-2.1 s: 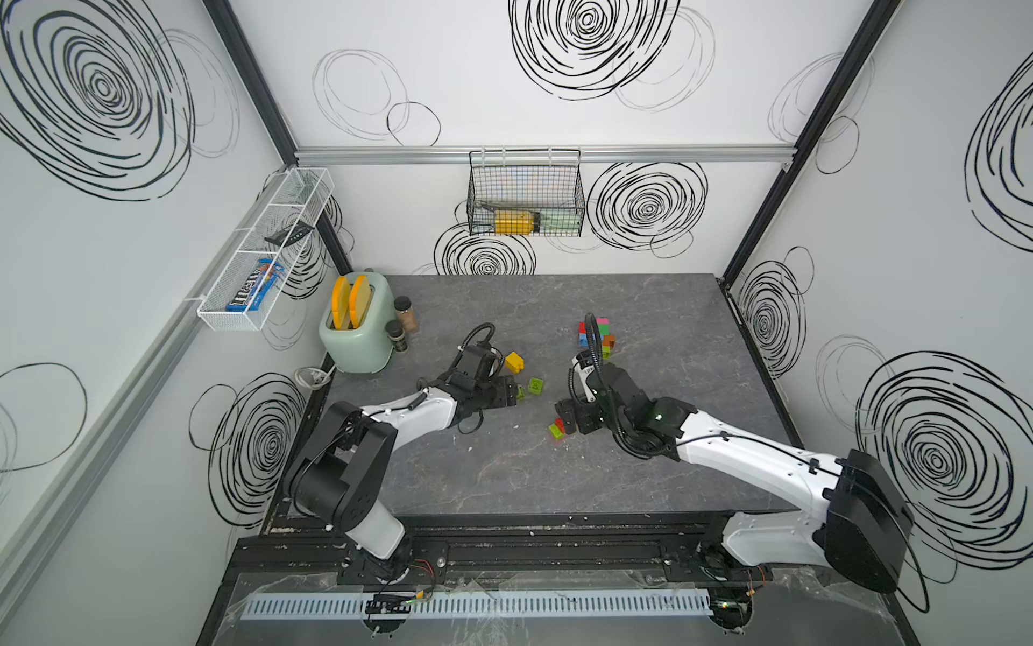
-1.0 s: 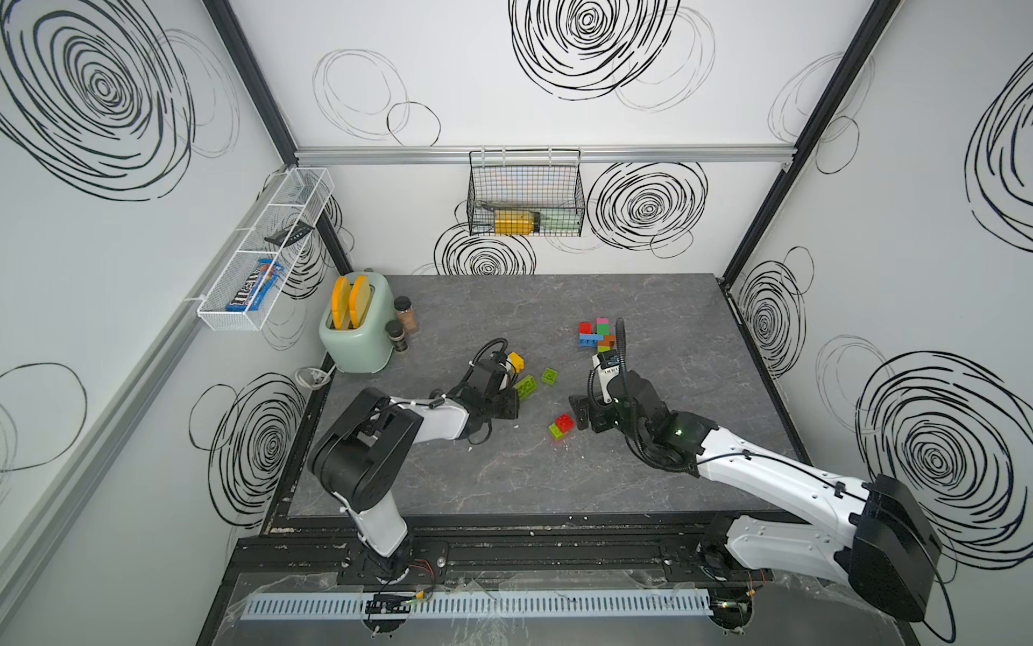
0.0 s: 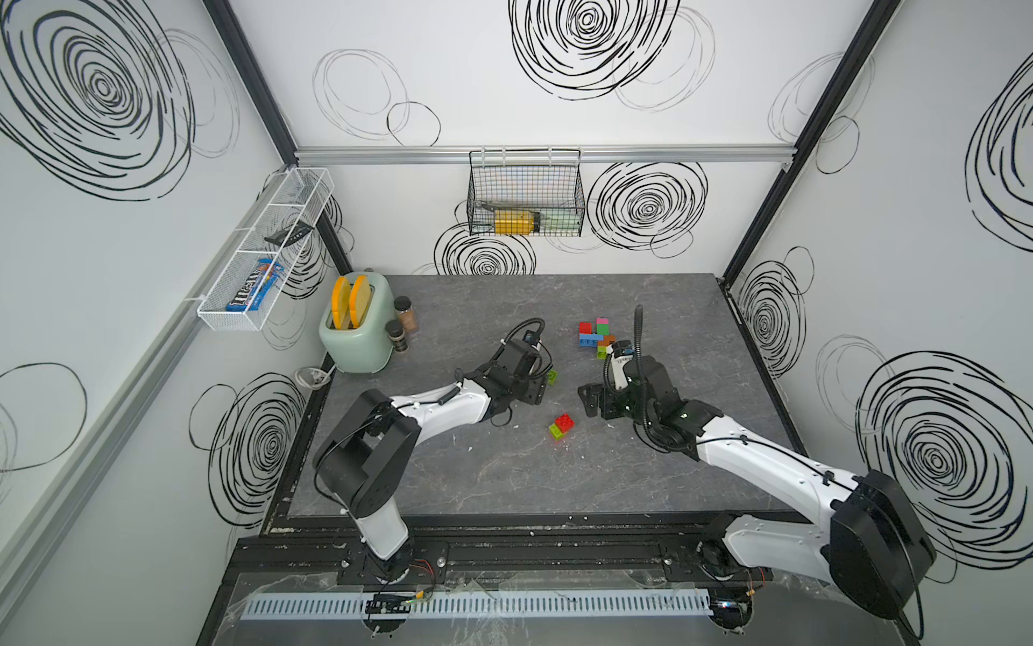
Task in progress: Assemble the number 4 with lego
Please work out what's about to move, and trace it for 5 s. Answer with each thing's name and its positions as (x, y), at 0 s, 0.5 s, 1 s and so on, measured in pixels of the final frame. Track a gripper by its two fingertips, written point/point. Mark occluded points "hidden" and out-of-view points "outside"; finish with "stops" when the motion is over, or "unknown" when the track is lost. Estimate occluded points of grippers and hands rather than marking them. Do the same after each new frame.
long lime green brick: hidden hidden hidden (542, 381) (544, 385) (546, 390) (550, 388) hidden hidden (515, 418) (515, 418)
left gripper: (536, 381)/(541, 401) (529, 388)/(542, 399) (527, 389)/(539, 400) (533, 382)/(544, 395) (538, 382)/(548, 396) (541, 387)/(553, 401) (510, 384)/(530, 398) (478, 384)/(495, 403) (445, 384)/(461, 408) (483, 406)/(491, 432) (512, 417)/(525, 439)
right gripper: (578, 388)/(587, 417) (583, 391)/(592, 420) (581, 391)/(592, 419) (560, 390)/(582, 411) (550, 388)/(572, 404) (547, 385)/(561, 399) (537, 390)/(547, 401) (521, 404)/(530, 416) (504, 419)/(513, 430) (531, 410)/(550, 435) (584, 384)/(596, 418)

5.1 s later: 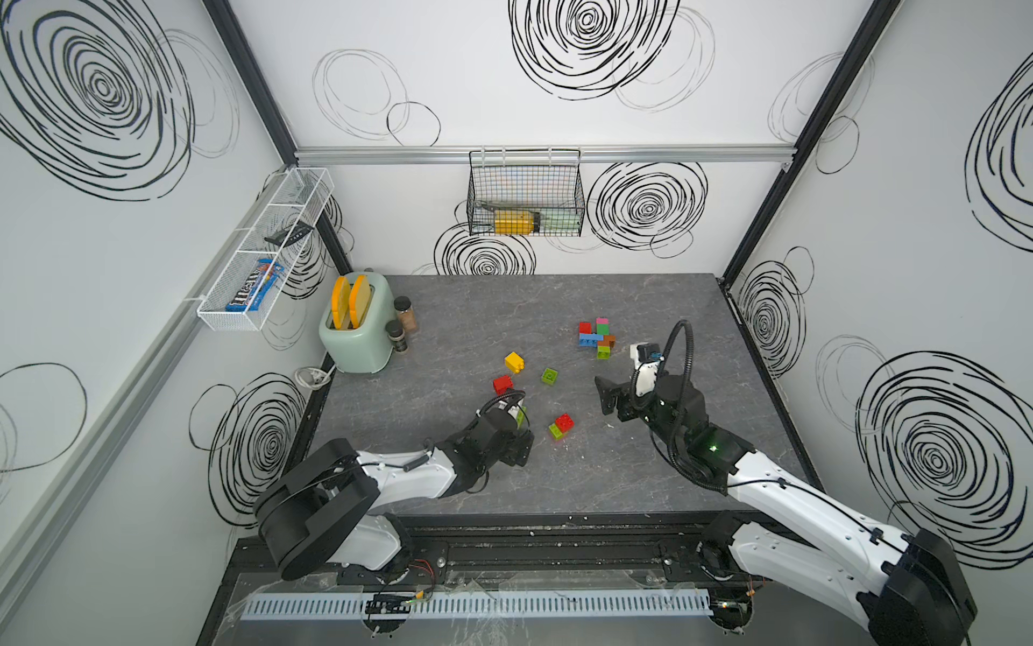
long lime green brick: (515, 418) (515, 415) (518, 410) (519, 401) (521, 391) (536, 413) (547, 431) stops
left gripper: (516, 418)/(531, 439) (510, 413)/(523, 426) (513, 410)/(526, 423) (514, 401)/(527, 412) (515, 393)/(528, 402) (526, 412)/(537, 426) (537, 428)/(547, 443) stops
right gripper: (596, 378)/(605, 413) (592, 380)/(602, 413) (599, 375)/(607, 407) (595, 379)/(608, 410) (592, 384)/(608, 412) (581, 399)/(605, 423) (578, 405)/(602, 426) (571, 409)/(596, 426) (566, 414)/(588, 429) (562, 416)/(580, 430) (560, 414)/(574, 428)

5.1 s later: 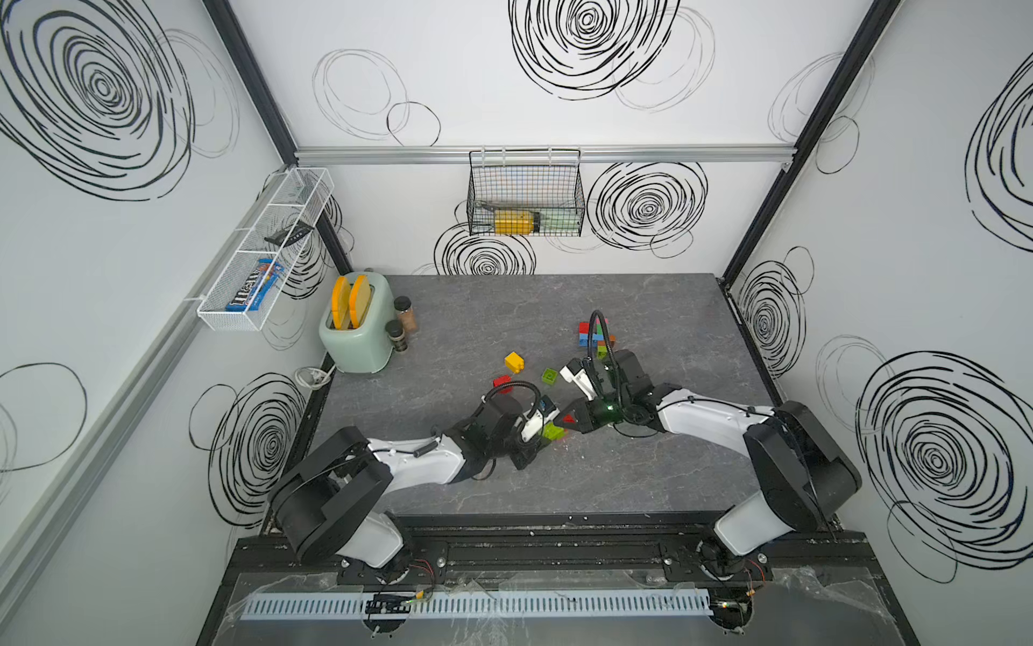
small red brick: (502, 384) (502, 384) (502, 384) hidden hidden hidden (502, 384) hidden hidden hidden (522, 376)
left gripper: (541, 426)/(549, 441) (542, 426)/(550, 440) (544, 424)/(552, 437) (543, 418)/(553, 435) (530, 399)/(544, 410) (513, 379)/(525, 386) (503, 370)/(508, 391) (510, 374)/(524, 384) (508, 378)/(523, 389) (508, 378)/(520, 389) (517, 372)/(528, 383)
right gripper: (560, 413)/(573, 428) (563, 413)/(574, 428) (563, 413)/(575, 428) (563, 412)/(575, 427) (560, 413)/(574, 427) (554, 409)/(571, 423) (549, 396)/(571, 414) (560, 388)/(581, 410) (560, 389)/(581, 412) (561, 388)/(582, 409) (564, 381)/(584, 401)

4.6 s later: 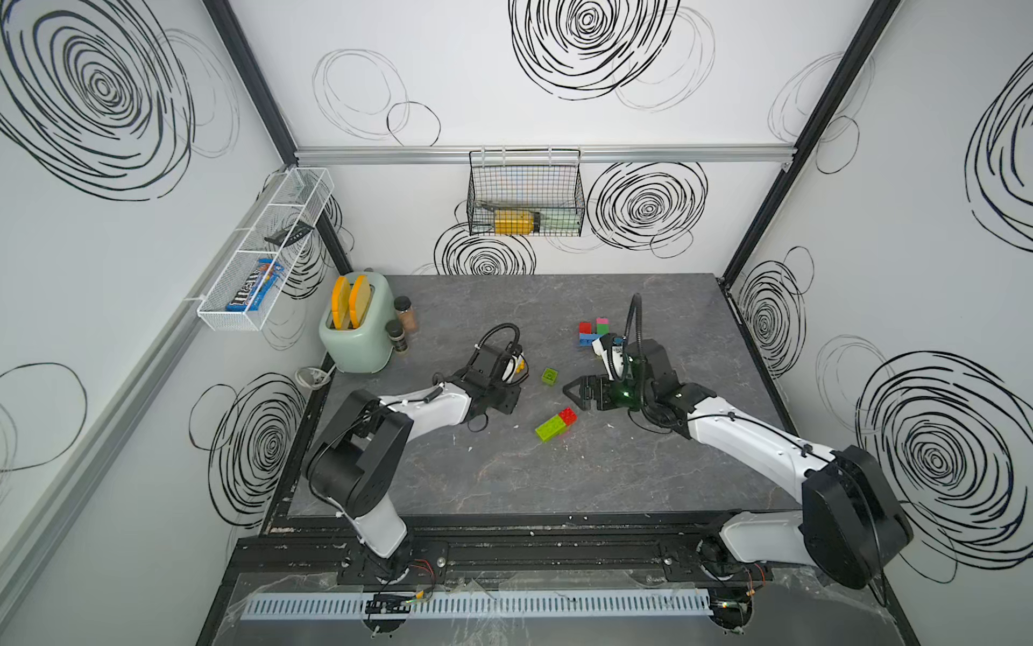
small red brick: hidden (529, 379) (544, 386) hidden (565, 409) hidden hidden hidden (558, 413) stops
left gripper: (508, 378)/(520, 389) (525, 374)/(535, 386) (545, 383)/(554, 395) (544, 384)/(555, 396) (526, 381)/(543, 390) (498, 376)/(511, 380) (492, 376)/(501, 380) (498, 379)/(508, 385) (503, 380)/(512, 386) (526, 374)/(533, 385) (546, 369)/(558, 382)
right gripper: (562, 388)/(583, 409) (562, 378)/(583, 398) (558, 376)/(577, 395) (557, 386)/(573, 403) (557, 399)/(572, 414) (555, 409)/(568, 425) (553, 412)/(566, 429) (552, 413)/(565, 429) (544, 408)/(557, 425) (544, 384)/(556, 408) (573, 367)/(581, 395)

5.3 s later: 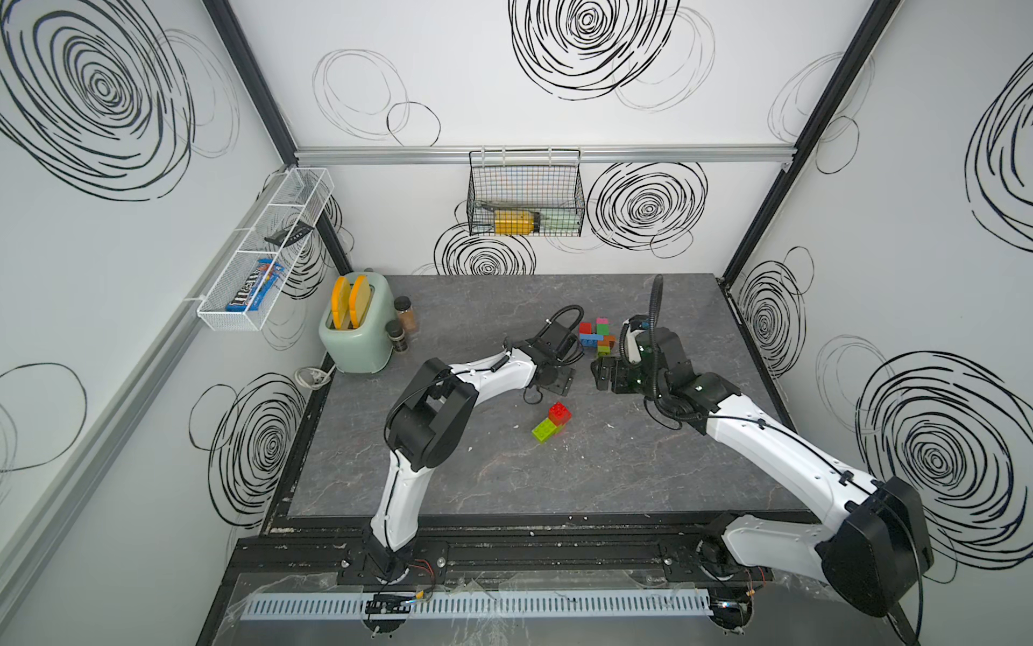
small green brick: hidden hidden hidden (562, 359) (578, 373) hidden hidden hidden hidden hidden hidden
left gripper: (555, 367)/(571, 380) (550, 365)/(565, 378) (548, 356)/(561, 368) (555, 356)/(566, 368) (565, 365)/(575, 377) (533, 359)/(547, 365) (511, 363)/(526, 366) (503, 369)/(517, 372) stops
right gripper: (592, 360)/(599, 389) (587, 362)/(600, 389) (580, 366)/(602, 388) (576, 368)/(599, 384) (578, 371)/(592, 383) (598, 396)/(606, 408) (579, 422)/(589, 436) (555, 448)/(565, 462) (549, 456)/(558, 470) (570, 463)/(579, 477) (597, 475)/(605, 488)

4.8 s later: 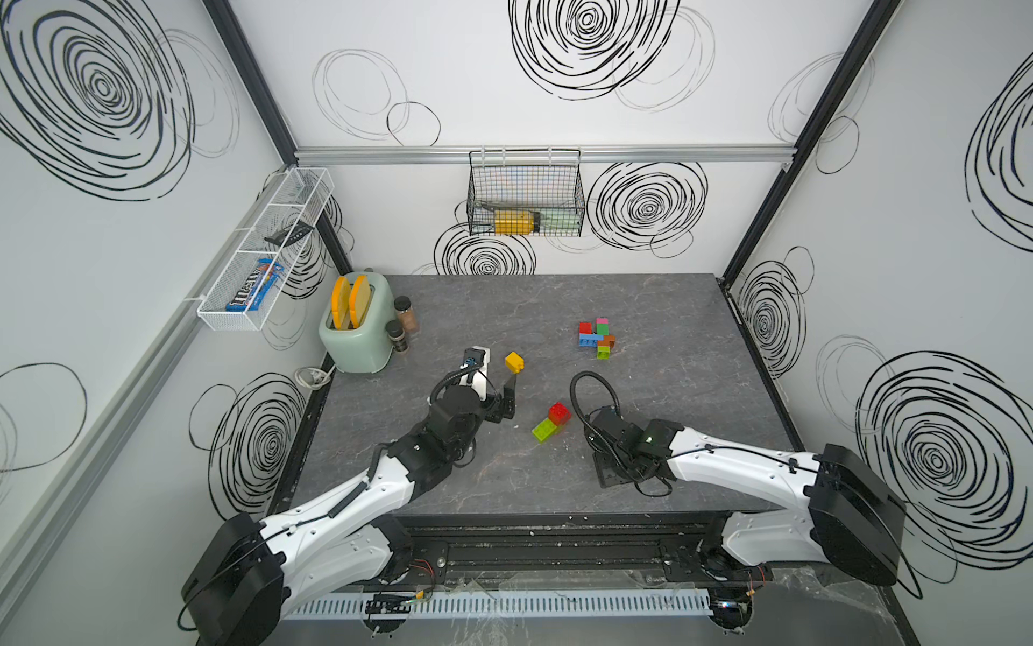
left gripper: (504, 373)/(516, 378) (499, 373)/(510, 378) (499, 376)/(510, 381) (494, 374)/(502, 388) (490, 374)/(496, 401) (492, 378)/(497, 405) (493, 379)/(498, 406) (497, 382)/(501, 410) (505, 377)/(507, 405) (520, 360)/(524, 383) (530, 342)/(543, 354)
right gripper: (596, 473)/(604, 486) (599, 476)/(607, 489) (599, 476)/(607, 489) (568, 417)/(581, 429) (556, 405)/(569, 417) (554, 405)/(566, 417) (554, 405)/(566, 417) (555, 403)/(569, 413) (555, 391)/(569, 405) (558, 375)/(570, 402) (586, 367)/(594, 398)

